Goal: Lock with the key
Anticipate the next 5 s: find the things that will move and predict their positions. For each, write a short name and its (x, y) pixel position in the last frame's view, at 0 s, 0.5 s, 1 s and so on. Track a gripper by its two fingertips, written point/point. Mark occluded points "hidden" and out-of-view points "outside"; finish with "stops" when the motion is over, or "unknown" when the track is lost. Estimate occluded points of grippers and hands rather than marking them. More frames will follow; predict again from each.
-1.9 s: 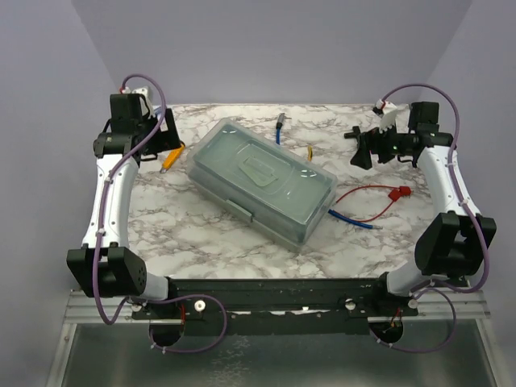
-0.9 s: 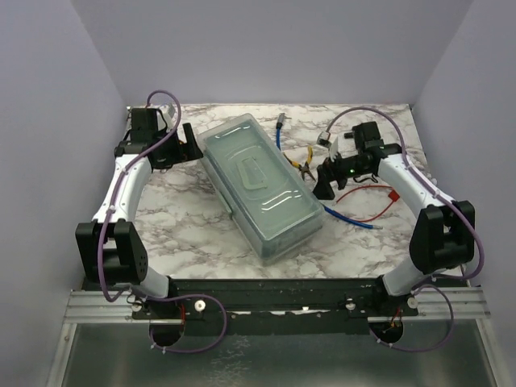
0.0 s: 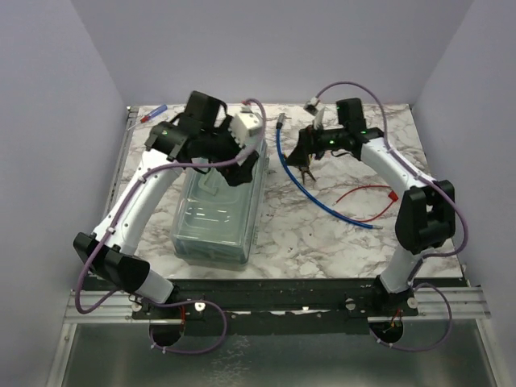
clear plastic storage box: (221, 193) (221, 193) (183, 178) (155, 167) stops
blue cable lock: (313, 185) (313, 185) (313, 185) (313, 185) (313, 185) (313, 185) (313, 185) (313, 185) (289, 159) (276, 136) (269, 131)
small silver keys: (287, 117) (287, 117) (287, 117) (287, 117) (287, 117) (287, 117) (287, 117) (287, 117) hidden (277, 127) (272, 127)
robot's left gripper: (236, 154)/(251, 178) (261, 211)/(259, 240) (227, 184)/(229, 211) (200, 176)/(204, 203) (220, 160)/(239, 179) (220, 154)/(243, 167) (219, 149)/(243, 162) (216, 149)/(241, 158) (224, 154)/(247, 162) (237, 150)/(258, 156) (249, 143)/(269, 152)
robot's right gripper: (284, 163)/(295, 154) (322, 161)/(337, 156) (322, 166)/(337, 161) (324, 170)/(339, 165) (301, 172)/(315, 165) (289, 193)/(301, 186) (291, 190)/(301, 184) (295, 187)/(296, 186) (271, 144)/(272, 143) (267, 115)/(268, 115) (263, 108)/(264, 108)

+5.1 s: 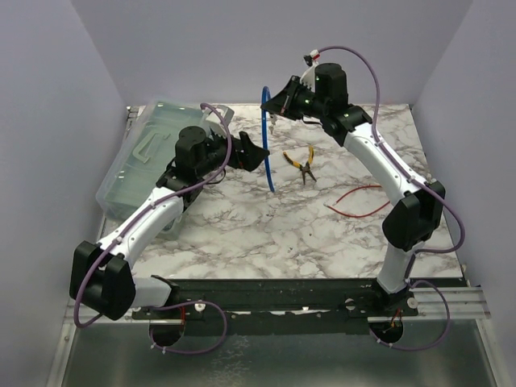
blue cable lock: (268, 131) (266, 129) (265, 131) (269, 125) (282, 120) (285, 123) (286, 121) (285, 116) (287, 118) stops
small silver keys: (272, 127) (277, 122) (277, 127) (280, 156) (307, 160) (308, 162) (308, 158) (295, 165) (283, 175) (282, 179) (283, 179)
robot's left gripper: (249, 143)/(269, 151) (257, 148)/(272, 154) (261, 153)/(263, 154) (260, 133)/(262, 134) (266, 128)/(267, 129) (269, 132)/(270, 134) (271, 132)/(272, 133) (268, 127)/(269, 129) (275, 119)/(277, 120) stops
robot's right gripper: (263, 107)/(263, 107) (262, 102)/(262, 102) (264, 104)/(269, 109) (281, 124)/(295, 115) (302, 134)/(321, 123) (303, 132)/(320, 120) (301, 132)/(314, 124) (300, 126)/(302, 126) (291, 130)/(292, 130) (288, 136)/(289, 136) (291, 135)/(292, 136)

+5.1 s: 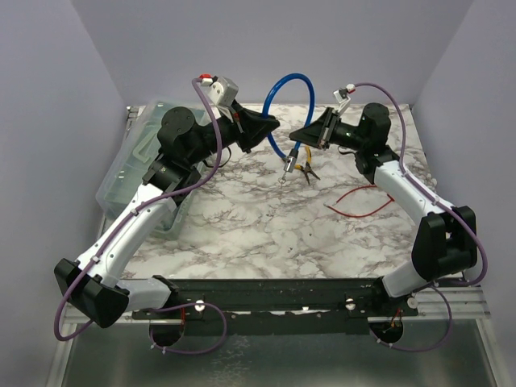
blue cable lock: (289, 119) (289, 119) (290, 119) (292, 118) (294, 118) (302, 119) (312, 113) (313, 110) (313, 107) stops
small silver keys: (283, 179) (283, 178) (282, 183) (283, 181) (285, 180) (284, 179) (281, 174) (284, 169) (284, 164) stops
robot's left gripper: (276, 117)/(277, 119) (276, 118)/(277, 120) (276, 113)/(278, 114) (282, 118)/(283, 119) (284, 125)/(285, 127) (282, 122)/(285, 126) (274, 113)/(286, 123) (267, 150)/(278, 160) (277, 160)/(286, 167) (282, 160)/(289, 165) (285, 158)/(288, 159)
robot's right gripper: (291, 135)/(292, 136) (292, 133)/(292, 134) (292, 138)/(293, 138) (292, 135)/(292, 136) (292, 132)/(292, 133) (293, 133)/(293, 135) (294, 133)/(294, 134) (297, 128)/(297, 129) stops

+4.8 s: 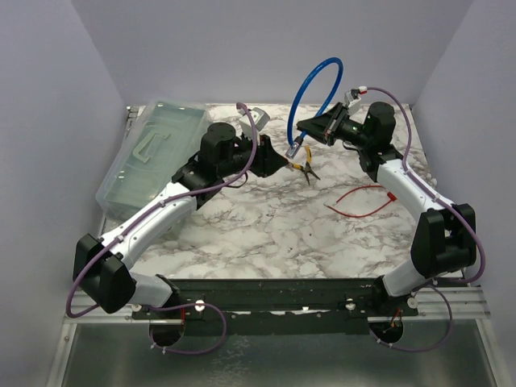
blue cable lock: (313, 106) (316, 104) (319, 104) (319, 106) (319, 106) (319, 105) (317, 103) (321, 99) (339, 91) (334, 105) (292, 152)
robot's left gripper: (284, 158)/(288, 161) (287, 158)/(287, 158) (287, 156)/(288, 156) (279, 148)/(289, 154) (285, 153)/(291, 157) (290, 158)/(292, 158) (292, 159)/(292, 159) (293, 160)/(293, 160) (290, 186)/(290, 186) (273, 172)/(273, 172) (247, 138)/(247, 138)
robot's right gripper: (298, 125)/(298, 126) (299, 122)/(299, 123) (300, 119)/(300, 120) (300, 121)/(300, 122) (300, 120)/(300, 122) (300, 119)/(300, 120) (302, 117)/(302, 119) (306, 119)/(306, 120) (329, 95)/(328, 96) (322, 113)/(322, 114) (289, 175)/(290, 175)

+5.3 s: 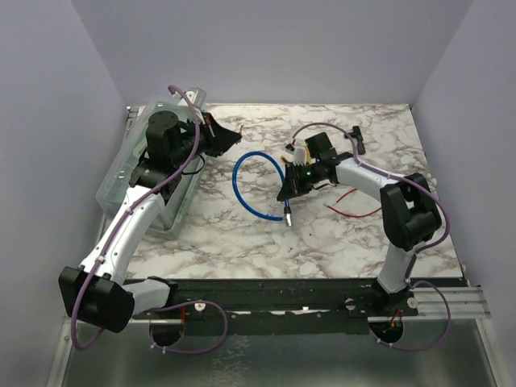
blue cable lock: (262, 188) (247, 196) (237, 202) (235, 205) stops
small silver keys: (240, 133) (240, 146) (227, 143) (228, 151) (238, 181) (240, 202) (233, 211) stops
red cable padlock: (368, 207) (368, 207) (368, 207) (368, 207) (368, 207) (368, 207) (368, 207) (368, 207) (368, 207) (367, 207) (361, 198)
robot's left gripper: (240, 135)/(240, 135) (239, 146)/(239, 146) (227, 144)/(227, 144) (227, 150)/(227, 150) (236, 173)/(236, 173) (242, 207)/(242, 207) (232, 206)/(244, 212) (237, 199)/(257, 211) (242, 201)/(260, 213) (244, 200)/(261, 212) (245, 192)/(262, 206)
robot's right gripper: (278, 199)/(280, 199) (265, 207)/(267, 207) (253, 210)/(259, 212) (244, 208)/(258, 212) (282, 183)/(295, 183) (342, 181)/(358, 177) (370, 196)/(383, 182) (377, 215)/(377, 199) (381, 213)/(378, 201) (384, 211)/(381, 205) (383, 210)/(383, 210)

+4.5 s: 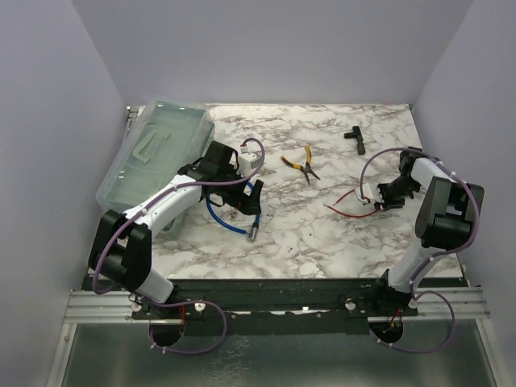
red cable padlock: (368, 207) (361, 199) (351, 190) (311, 187) (298, 196) (294, 196) (290, 190) (287, 177) (288, 176) (290, 174) (292, 173)
robot's left gripper: (244, 200)/(261, 212) (245, 193)/(262, 207) (250, 175)/(262, 198) (273, 173)/(274, 197) (273, 167)/(273, 184) (273, 173)/(273, 184) (273, 177)/(273, 177) (273, 170)/(273, 170) stops
robot's right gripper: (383, 211)/(381, 204) (383, 210)/(383, 210) (365, 196)/(365, 196) (318, 190)/(318, 190) (306, 204)/(306, 203) (303, 206)/(303, 206) (305, 205)/(303, 193) (314, 197)/(317, 175) (314, 198)/(317, 179) (313, 197)/(315, 181) (313, 195)/(313, 185)

